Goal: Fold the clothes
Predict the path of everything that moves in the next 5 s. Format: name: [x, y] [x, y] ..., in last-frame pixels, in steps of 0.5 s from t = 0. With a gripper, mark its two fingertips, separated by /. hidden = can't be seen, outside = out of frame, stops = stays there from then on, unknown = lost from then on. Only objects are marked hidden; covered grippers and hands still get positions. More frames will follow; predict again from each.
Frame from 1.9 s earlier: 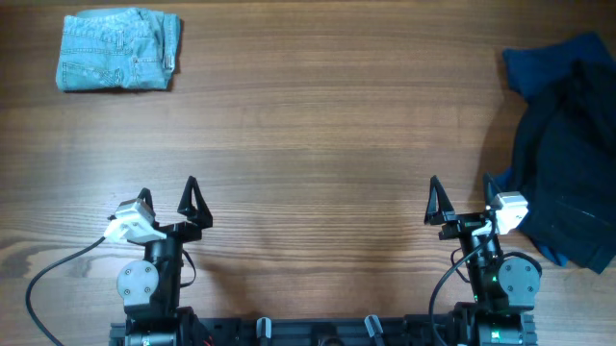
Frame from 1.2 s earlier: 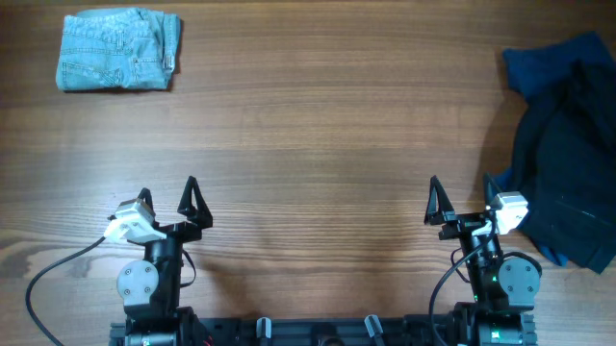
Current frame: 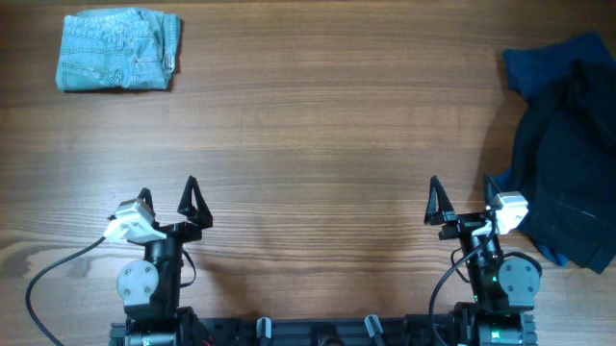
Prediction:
robot's right gripper: [439, 177]/[487, 175] [433, 179]/[472, 175] [414, 194]/[428, 185] [432, 211]/[465, 193] [485, 163]/[536, 190] [493, 176]/[540, 204] [517, 183]/[560, 216] [514, 175]/[553, 203] [501, 187]/[544, 213] [523, 200]/[527, 202] [534, 191]/[534, 191]

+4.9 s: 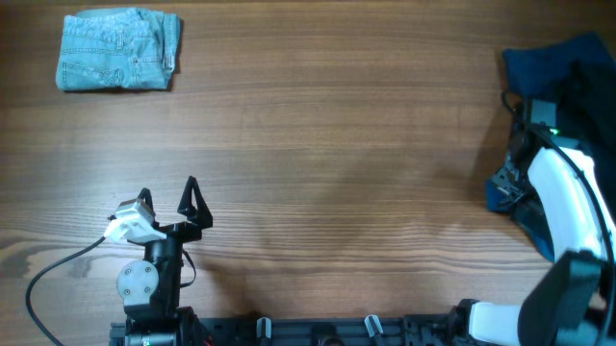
black shorts: [572, 183] [569, 169] [542, 162] [467, 153] [394, 149] [342, 149] [322, 150] stops
robot's right gripper: [530, 196]/[531, 197] [541, 171]/[542, 171] [528, 144]/[528, 144] [432, 110]/[433, 110] [301, 122]/[301, 122] [243, 129]/[246, 130] [232, 117]/[259, 122] [370, 109]/[409, 115] [366, 145]/[396, 140] [369, 161]/[384, 158] [395, 156]/[395, 156]

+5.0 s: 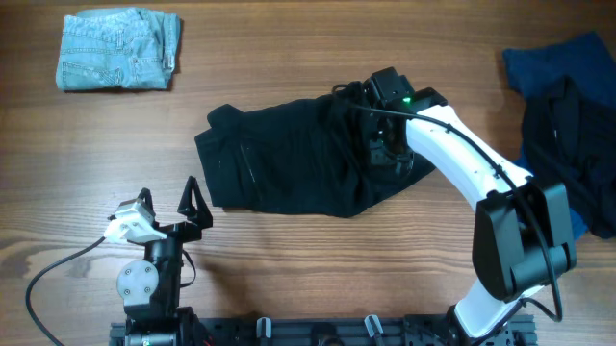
black shorts: [320, 151] [320, 151] [320, 151] [320, 151] [320, 151] [320, 151] [320, 151] [322, 151] [335, 147] [351, 143] [358, 142]
robot's right gripper: [395, 156]/[395, 156] [366, 138]/[391, 134] [355, 126]/[381, 123] [359, 132]/[380, 131] [369, 130]/[378, 130] [353, 134]/[376, 133] [367, 140]/[375, 140] [398, 122]/[398, 122] [444, 125]/[445, 125] [488, 127]/[491, 128] [471, 119]/[492, 125]

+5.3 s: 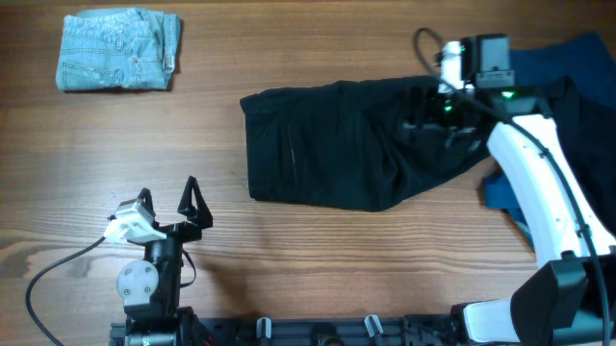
robot's left gripper: [145, 190]/[188, 177] [145, 190]/[188, 177] [145, 190]/[188, 177] [145, 190]/[188, 177] [148, 189]/[190, 177] [205, 186]/[240, 198] [220, 189]/[240, 200] [209, 193]/[236, 195] [242, 160]/[276, 151] [239, 150]/[275, 140] [255, 148]/[288, 141]
robot's right gripper: [402, 108]/[448, 108] [372, 137]/[414, 128] [407, 142]/[407, 141] [430, 127]/[431, 127] [472, 134]/[483, 136] [487, 143]/[488, 143] [452, 130]/[456, 131] [439, 119]/[477, 131] [427, 125]/[475, 134] [422, 132]/[470, 137] [422, 134]/[470, 140]

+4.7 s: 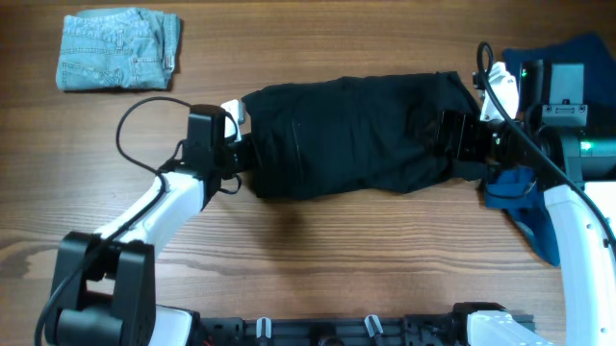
black shorts: [364, 136] [364, 136] [346, 139] [316, 143] [304, 145] [300, 145] [293, 144] [290, 144] stops
robot's left gripper: [246, 148]/[282, 140] [264, 152]/[281, 148] [264, 166]/[264, 166] [215, 151]/[216, 151] [201, 149]/[202, 149] [193, 150]/[195, 149] [179, 150]/[182, 149] [175, 152]/[188, 146] [161, 158]/[202, 138] stops
robot's right gripper: [422, 132]/[470, 138] [422, 134]/[470, 140] [422, 129]/[470, 135] [395, 112]/[436, 118] [326, 136]/[343, 138] [367, 156]/[376, 157] [422, 156]/[429, 158] [396, 139]/[428, 145] [376, 169]/[403, 174] [379, 176]/[382, 177] [391, 178]/[391, 178]

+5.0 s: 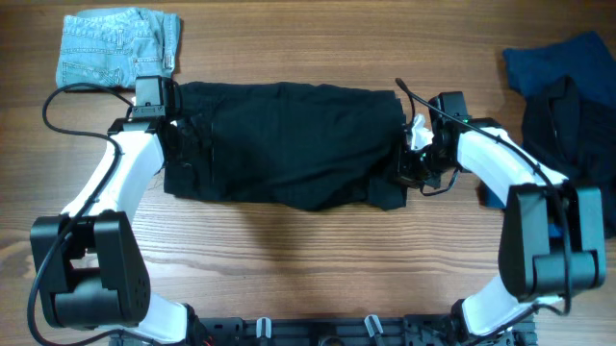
robot's left gripper: [161, 157]/[202, 138] [161, 157]/[201, 137] [161, 156]/[201, 137] [161, 156]/[201, 136] [161, 155]/[201, 136] [161, 155]/[201, 136] [161, 155]/[201, 136] [169, 155]/[210, 137] [169, 128]/[212, 111] [210, 147]/[248, 134] [212, 145]/[250, 133]
robot's right gripper: [391, 178]/[391, 178] [418, 169]/[419, 170] [390, 162]/[411, 167] [386, 164]/[401, 168] [379, 161]/[396, 164] [387, 167]/[388, 167] [395, 159]/[395, 160] [394, 152]/[425, 160] [384, 143]/[410, 148] [378, 130]/[398, 134] [385, 124]/[385, 124]

